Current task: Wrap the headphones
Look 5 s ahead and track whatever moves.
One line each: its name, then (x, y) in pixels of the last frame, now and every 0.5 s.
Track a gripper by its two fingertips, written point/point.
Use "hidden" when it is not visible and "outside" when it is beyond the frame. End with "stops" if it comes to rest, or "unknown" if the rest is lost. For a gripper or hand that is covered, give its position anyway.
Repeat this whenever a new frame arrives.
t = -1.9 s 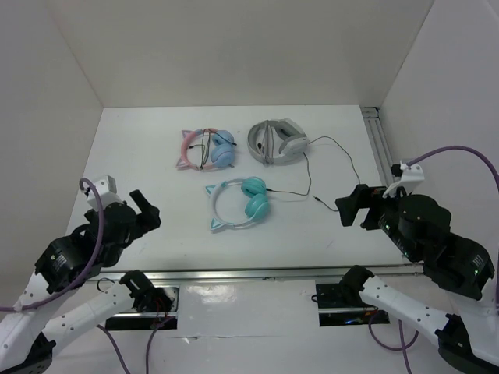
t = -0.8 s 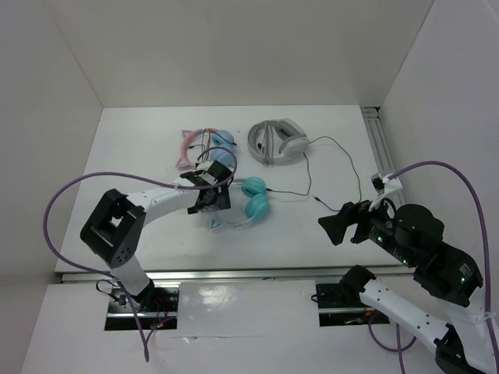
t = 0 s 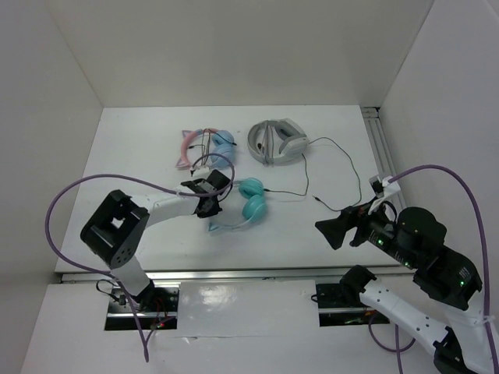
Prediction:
teal cat-ear headphones: (237, 204) (216, 208) (194, 189) (193, 185) (192, 179) (170, 156) (164, 158) (194, 180) (223, 228) (232, 257) (232, 261)
robot's left gripper: (209, 213)/(209, 213) (178, 213)/(179, 213) (152, 190)/(153, 190) (150, 189)/(151, 189) (153, 179)/(153, 179) (126, 160)/(127, 160) (117, 165)/(118, 165) (152, 172)/(153, 172) (200, 199)/(201, 199) (218, 227)/(219, 227) (218, 224)/(219, 225)
robot's right gripper: (316, 221)/(340, 210) (289, 219)/(308, 208) (258, 201)/(274, 188) (254, 208)/(266, 191) (243, 218)/(250, 207) (247, 229)/(251, 224) (250, 226)/(250, 226) (246, 248)/(246, 248) (272, 226)/(272, 226) (280, 216)/(280, 216) (275, 213)/(275, 213)

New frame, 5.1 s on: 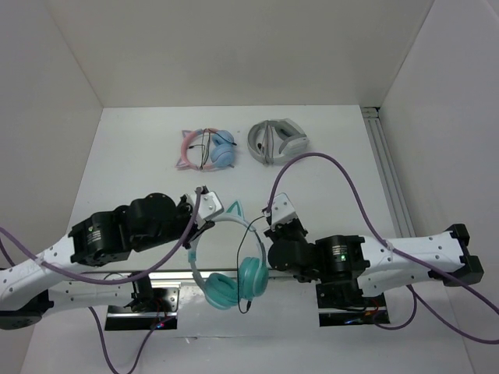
teal cat-ear headphones: (232, 261) (230, 264) (234, 253) (219, 213) (208, 173) (194, 154) (182, 148) (177, 150) (200, 174) (203, 184) (189, 139)
robot's left gripper: (214, 221)/(214, 222) (211, 224)/(211, 224) (213, 213)/(213, 214) (194, 191)/(194, 191) (178, 170)/(178, 170) (159, 161)/(159, 161) (145, 164)/(145, 164) (138, 161)/(138, 161) (169, 169)/(170, 169) (164, 175)/(165, 175) (155, 149)/(155, 149)
robot's right gripper: (275, 212)/(275, 212) (277, 208)/(277, 208) (254, 224)/(254, 224) (232, 244)/(234, 241) (224, 259)/(224, 259) (219, 276)/(219, 276) (209, 303)/(209, 301) (202, 304)/(202, 304) (225, 242)/(225, 242) (230, 237)/(230, 237) (211, 266)/(211, 266)

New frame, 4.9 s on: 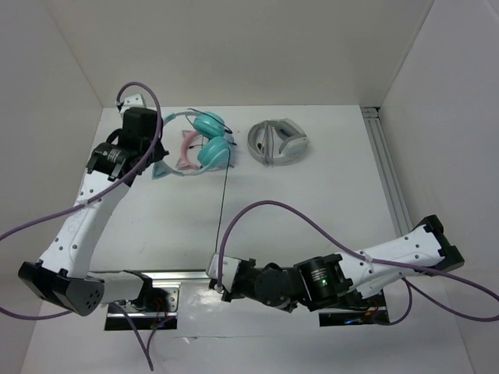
teal cat-ear headphones: (195, 143) (168, 128) (183, 133) (190, 149) (199, 156) (203, 157) (211, 165) (217, 194) (227, 222) (226, 222) (219, 208)
robot's left gripper: (155, 149)/(155, 149) (140, 141)/(140, 141) (148, 144)/(149, 144) (154, 159)/(154, 159) (167, 165)/(167, 165) (166, 166)/(167, 166) (175, 170)/(176, 170) (187, 186)/(187, 186) (196, 205)/(196, 205) (199, 208)/(199, 208) (184, 196)/(185, 197)
robot's right gripper: (210, 267)/(210, 267) (242, 243)/(242, 243) (221, 258)/(221, 258) (204, 256)/(204, 256) (184, 270)/(184, 270) (171, 260)/(171, 260) (178, 232)/(178, 232) (224, 185)/(224, 185) (260, 158)/(260, 158) (270, 139)/(270, 139) (259, 141)/(259, 141)

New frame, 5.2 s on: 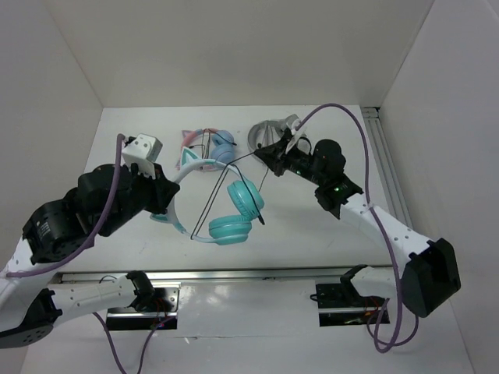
teal cat-ear headphones: (215, 201) (223, 170) (220, 155) (218, 150) (215, 148) (210, 140) (214, 147) (215, 172) (205, 174) (202, 169) (206, 169)
robot's left gripper: (177, 185)/(178, 185) (182, 165)/(183, 165) (179, 151)/(179, 151) (177, 148)/(177, 148) (174, 148)/(175, 147) (164, 143)/(165, 143) (170, 151)/(171, 151) (179, 172)/(179, 172) (157, 172)/(158, 172) (164, 170)/(164, 170) (170, 169)/(171, 169)
robot's right gripper: (255, 151)/(255, 151) (226, 196)/(227, 195) (223, 201)/(223, 201) (223, 213)/(224, 212) (224, 215)/(224, 214) (214, 235)/(214, 234) (207, 247)/(208, 245) (202, 228)/(203, 227) (221, 223)/(222, 221) (206, 235)/(207, 233) (197, 246)/(197, 245)

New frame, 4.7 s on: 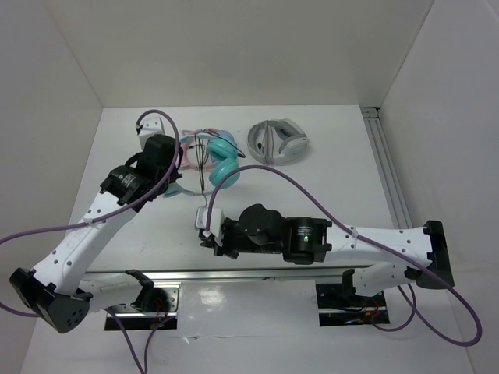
teal cat-ear headphones: (204, 164) (208, 174) (219, 209) (221, 227) (221, 220) (221, 220) (223, 226) (226, 233) (240, 209) (216, 200) (207, 198)
robot's left gripper: (168, 168)/(168, 168) (173, 177)/(174, 177) (185, 196)/(185, 196) (191, 212)/(192, 213) (188, 203)/(189, 203) (188, 201)/(189, 201) (181, 216)/(182, 216) (194, 214)/(194, 214) (216, 198)/(216, 198) (187, 196)/(188, 196) (177, 205)/(177, 205)
robot's right gripper: (201, 244)/(201, 242) (196, 242)/(197, 240) (222, 206)/(223, 204) (238, 196)/(239, 195) (245, 183)/(245, 182) (246, 178)/(251, 171) (260, 166)/(271, 155) (270, 147)/(292, 138) (282, 153)/(314, 146) (279, 167)/(309, 159) (272, 174)/(301, 164)

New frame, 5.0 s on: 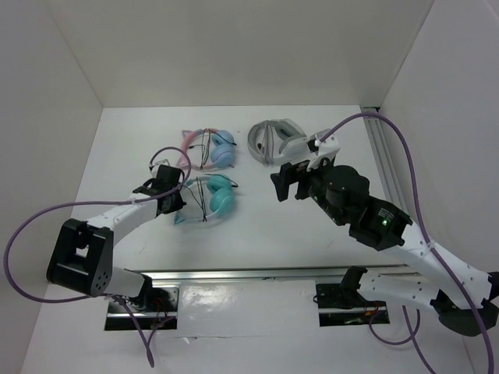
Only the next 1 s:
robot's left gripper: (177, 205)/(177, 205) (167, 208)/(188, 200) (168, 199)/(191, 190)

